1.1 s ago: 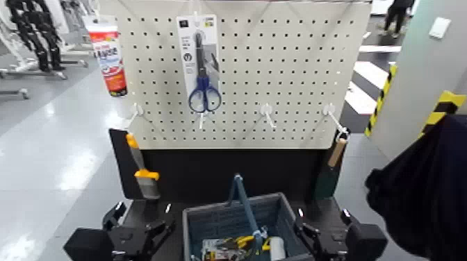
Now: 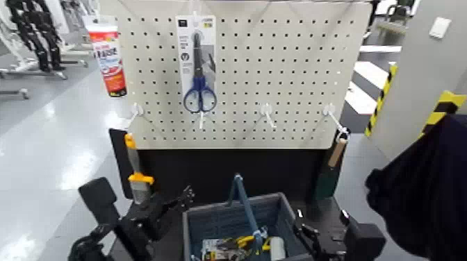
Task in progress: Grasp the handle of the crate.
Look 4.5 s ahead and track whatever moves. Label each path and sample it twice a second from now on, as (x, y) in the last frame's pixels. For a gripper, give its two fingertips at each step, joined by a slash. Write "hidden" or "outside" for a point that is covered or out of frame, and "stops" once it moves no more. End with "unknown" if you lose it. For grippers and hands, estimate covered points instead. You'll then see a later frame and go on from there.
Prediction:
left gripper: (150, 197)/(190, 191) (180, 203)/(213, 193) (211, 206)/(231, 190) (235, 209)/(245, 189) (247, 206)/(254, 194) (249, 206)/(254, 198) (253, 206)/(258, 199) (259, 211)/(264, 204) (261, 216)/(267, 209) (261, 216)/(267, 209)

